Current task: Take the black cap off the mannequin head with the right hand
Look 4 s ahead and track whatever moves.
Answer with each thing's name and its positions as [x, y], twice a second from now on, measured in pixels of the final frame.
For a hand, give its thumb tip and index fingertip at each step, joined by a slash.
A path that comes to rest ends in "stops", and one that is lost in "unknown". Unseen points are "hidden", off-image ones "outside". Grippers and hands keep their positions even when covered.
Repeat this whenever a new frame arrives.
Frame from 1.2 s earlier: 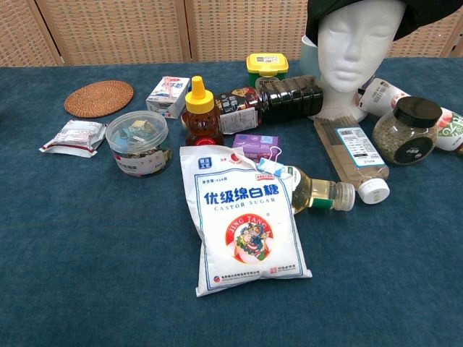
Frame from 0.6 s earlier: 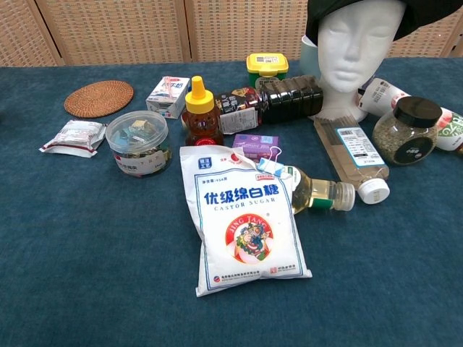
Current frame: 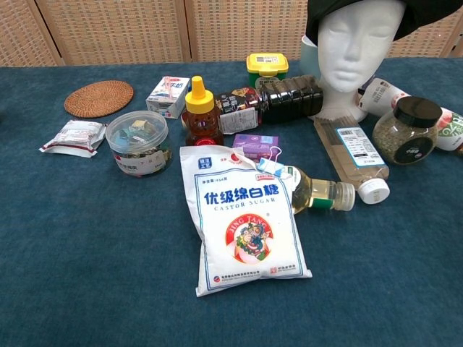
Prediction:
black cap: [383, 6] [383, 6] [380, 3] [374, 0] hidden hidden hidden [268, 13] [269, 58]
right robot hand: outside outside outside outside outside outside outside [321, 29]/[290, 13] [318, 100]/[279, 67]

